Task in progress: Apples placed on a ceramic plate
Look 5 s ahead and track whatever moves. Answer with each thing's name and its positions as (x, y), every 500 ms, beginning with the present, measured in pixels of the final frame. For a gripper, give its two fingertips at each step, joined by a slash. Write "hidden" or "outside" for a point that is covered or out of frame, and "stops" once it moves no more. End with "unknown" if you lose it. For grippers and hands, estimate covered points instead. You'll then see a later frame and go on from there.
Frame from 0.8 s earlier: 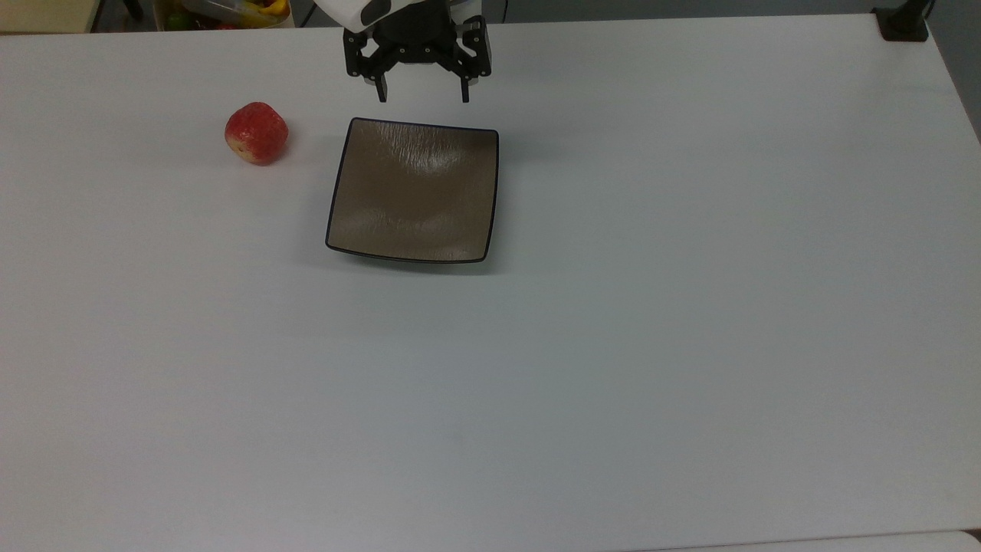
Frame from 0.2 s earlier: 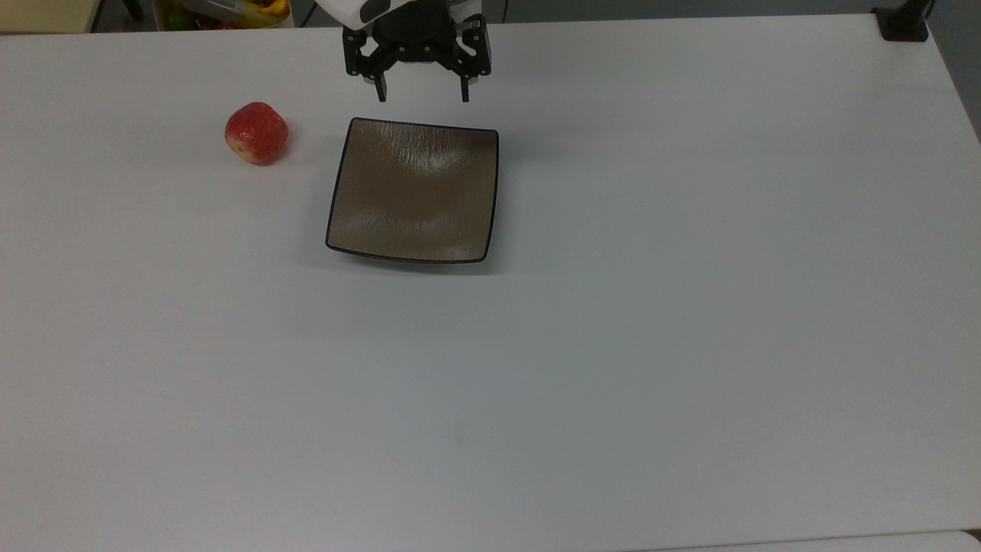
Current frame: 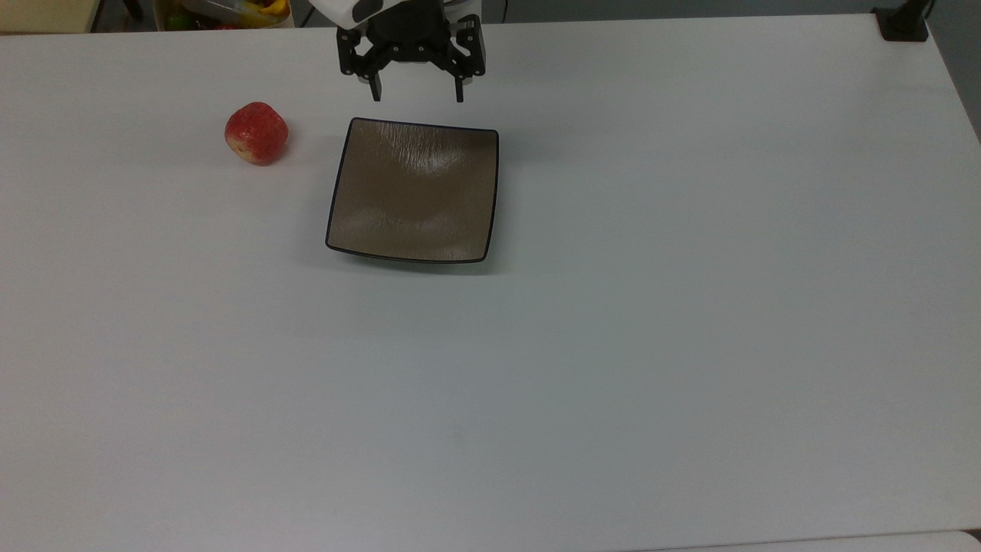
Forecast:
red apple: (256, 133) (256, 133) (256, 133) (256, 133) (247, 130) (244, 130) (243, 132) (322, 151) (386, 173) (409, 183) (417, 185)
gripper: (381, 95)/(457, 95) (291, 84)/(363, 96) (214, 81)/(276, 102) (210, 96)/(269, 118) (214, 114)/(271, 136) (220, 127)/(264, 143) (210, 128)/(255, 145) (279, 149)/(326, 165) (355, 153)/(404, 168) (348, 148)/(410, 166) (347, 140)/(410, 159)

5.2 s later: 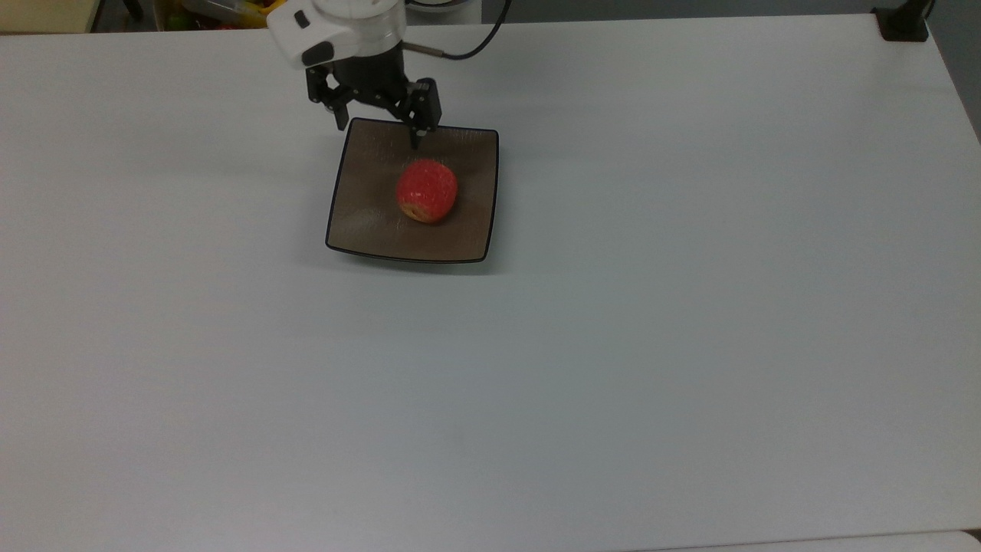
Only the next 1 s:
gripper: (346, 128)/(412, 145) (384, 97)/(457, 103) (393, 99)/(466, 103)

